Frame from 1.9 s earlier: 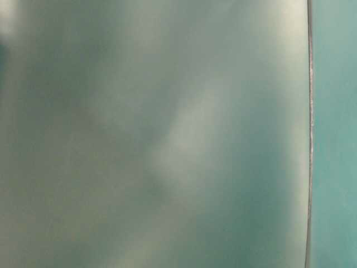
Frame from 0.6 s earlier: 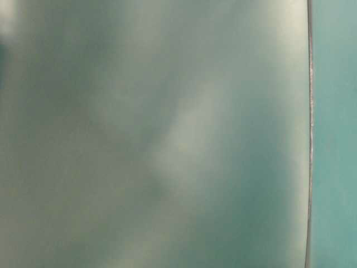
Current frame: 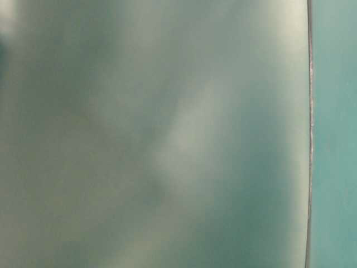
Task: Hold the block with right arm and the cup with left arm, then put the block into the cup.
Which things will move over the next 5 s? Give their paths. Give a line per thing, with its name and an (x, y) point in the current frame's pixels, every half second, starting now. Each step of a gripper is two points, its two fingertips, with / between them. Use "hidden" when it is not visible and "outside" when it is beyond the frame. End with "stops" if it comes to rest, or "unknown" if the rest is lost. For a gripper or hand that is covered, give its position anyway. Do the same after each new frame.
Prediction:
small orange block: hidden hidden hidden hidden hidden hidden hidden hidden hidden (268, 55) (249, 89)
orange plastic cup: hidden hidden hidden hidden hidden hidden hidden hidden hidden (318, 264) (314, 224)
left gripper: outside outside outside outside outside outside outside outside outside (281, 54)/(277, 51) (260, 89)/(256, 86)
right gripper: outside outside outside outside outside outside outside outside outside (349, 260)/(336, 256) (347, 219)/(333, 218)

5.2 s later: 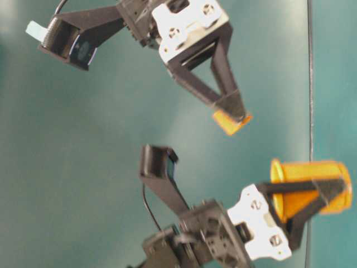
small orange block: (231, 118) (224, 122) (216, 126) hidden hidden hidden hidden hidden hidden hidden hidden
orange plastic cup: (310, 189) (299, 155) (287, 120) stops
left gripper: (242, 120)/(239, 116) (233, 126)/(230, 121) (224, 131)/(222, 127) (224, 132)/(220, 131) stops
right gripper: (344, 184)/(331, 184) (334, 146)/(322, 149) (323, 108)/(313, 115) stops

